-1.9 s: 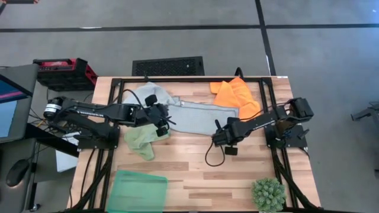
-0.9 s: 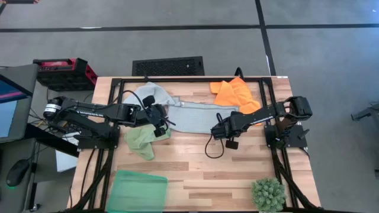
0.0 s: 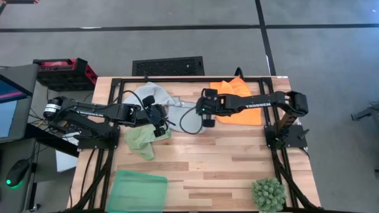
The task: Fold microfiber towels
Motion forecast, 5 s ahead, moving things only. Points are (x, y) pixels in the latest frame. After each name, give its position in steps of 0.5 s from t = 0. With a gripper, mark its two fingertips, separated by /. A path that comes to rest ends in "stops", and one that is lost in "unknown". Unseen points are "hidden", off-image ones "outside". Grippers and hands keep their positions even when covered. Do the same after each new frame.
robot's left gripper: (166, 111)/(168, 117) (166, 111)/(168, 117) (166, 111)/(168, 117) (165, 111)/(167, 117) (165, 112)/(167, 118) (165, 114)/(167, 120) (172, 124)/(172, 130) (180, 129)/(179, 134) (183, 125)/(182, 131) stops
robot's right gripper: (202, 107)/(202, 107) (192, 102)/(192, 101) (186, 101)/(186, 101) (182, 107)/(182, 107) (181, 112)/(181, 108) (180, 121)/(181, 111) (193, 125)/(193, 115) (199, 129)/(199, 118) stops

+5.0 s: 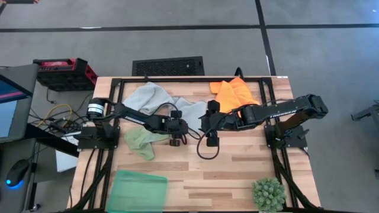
gray microfiber towel: (188, 116) (188, 116) (188, 116) (186, 123) (181, 138) (174, 149) (167, 159) (158, 166) (150, 171) (143, 176) (140, 180)
robot's left gripper: (183, 126)/(183, 131) (181, 127)/(181, 131) (180, 130)/(180, 130) (178, 135)/(178, 135) (168, 146)/(168, 146) (160, 154)/(160, 154) (156, 165)/(156, 165) (144, 173)/(144, 173) (137, 180)/(137, 180) (135, 194)/(135, 194) (133, 200)/(133, 200)
robot's right gripper: (199, 129)/(199, 118) (199, 129)/(200, 118) (201, 129)/(201, 118) (206, 132)/(206, 121) (208, 137)/(208, 127) (214, 142)/(213, 130) (217, 151)/(215, 140) stops

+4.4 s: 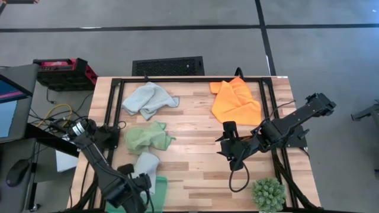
gray microfiber towel: (144, 175) (140, 179) (137, 182) (134, 186) (133, 189) (133, 191) stops
robot's left gripper: (134, 191)/(134, 191) (133, 199)/(133, 199) (132, 206)/(132, 206) (130, 210)/(130, 210) (130, 211)/(130, 211) (133, 206)/(133, 209) (137, 202)/(138, 207) (137, 191)/(139, 197) (148, 157)/(150, 162) (153, 146)/(154, 151) (155, 135)/(157, 140)
robot's right gripper: (218, 152)/(216, 141) (217, 153)/(215, 141) (217, 151)/(215, 140) (217, 151)/(215, 140) (217, 151)/(215, 140) (217, 151)/(215, 140) (216, 151)/(215, 140) (216, 151)/(215, 140) (220, 146)/(219, 134) (216, 144)/(215, 133) (214, 132)/(215, 122)

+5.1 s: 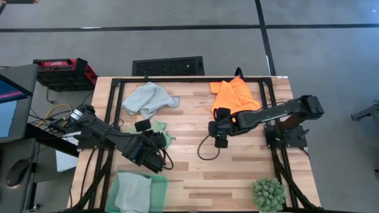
orange microfiber towel: (236, 103) (236, 103) (236, 103) (236, 103) (233, 106) (231, 108) (231, 108) (230, 109) (223, 115) (217, 121) (217, 121)
robot's left gripper: (155, 135)/(157, 140) (156, 129)/(157, 134) (156, 128)/(158, 133) (157, 127)/(158, 132) (157, 128)/(158, 133) (157, 128)/(157, 133) (156, 128)/(157, 133) (156, 128)/(157, 133) (156, 128)/(157, 133) (156, 128)/(157, 133) (166, 133)/(167, 138)
robot's right gripper: (214, 131)/(215, 122) (217, 123)/(221, 115) (218, 120)/(222, 113) (215, 124)/(219, 118) (209, 128)/(211, 121) (204, 134)/(206, 127) (209, 119)/(213, 112) (208, 122)/(212, 116) (202, 134)/(205, 127) (201, 144)/(202, 136) (211, 138)/(213, 129)

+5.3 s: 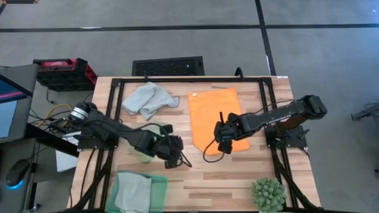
orange microfiber towel: (217, 121) (217, 121) (217, 121) (217, 121) (217, 121) (217, 120) (214, 119) (212, 117) stops
robot's left gripper: (179, 143)/(180, 148) (185, 142)/(185, 147) (185, 142)/(185, 147) (184, 142)/(184, 148) (184, 143)/(184, 148) (188, 144)/(188, 149) (193, 142)/(193, 147) (200, 144)/(201, 149) (207, 145)/(208, 149) stops
robot's right gripper: (222, 138)/(224, 129) (236, 141)/(241, 133) (241, 147)/(246, 140) (243, 150)/(248, 143) (243, 150)/(247, 143) (240, 141)/(240, 141) (224, 132)/(224, 131) (221, 123)/(222, 123) (220, 120)/(220, 120) stops

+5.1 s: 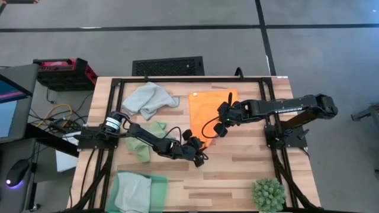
orange microfiber towel: (210, 115) (209, 113) (208, 112) (208, 112) (209, 112) (209, 112) (210, 120) (208, 125) (207, 122) (208, 119) (208, 118)
robot's left gripper: (205, 143)/(207, 147) (205, 143)/(206, 148) (201, 141)/(203, 145) (200, 141)/(201, 145) (203, 138)/(204, 142) (203, 140)/(203, 141) (195, 143)/(195, 143) (185, 147)/(185, 147) (186, 132)/(186, 132) (185, 120)/(185, 120) (187, 116)/(187, 116)
robot's right gripper: (219, 120)/(220, 120) (215, 113)/(215, 112) (213, 110)/(214, 109) (213, 110)/(214, 109) (213, 110)/(213, 110) (213, 111)/(214, 110) (227, 128)/(227, 127) (238, 149)/(238, 148) (235, 131)/(235, 130) (233, 119)/(233, 118) (233, 113)/(234, 113)

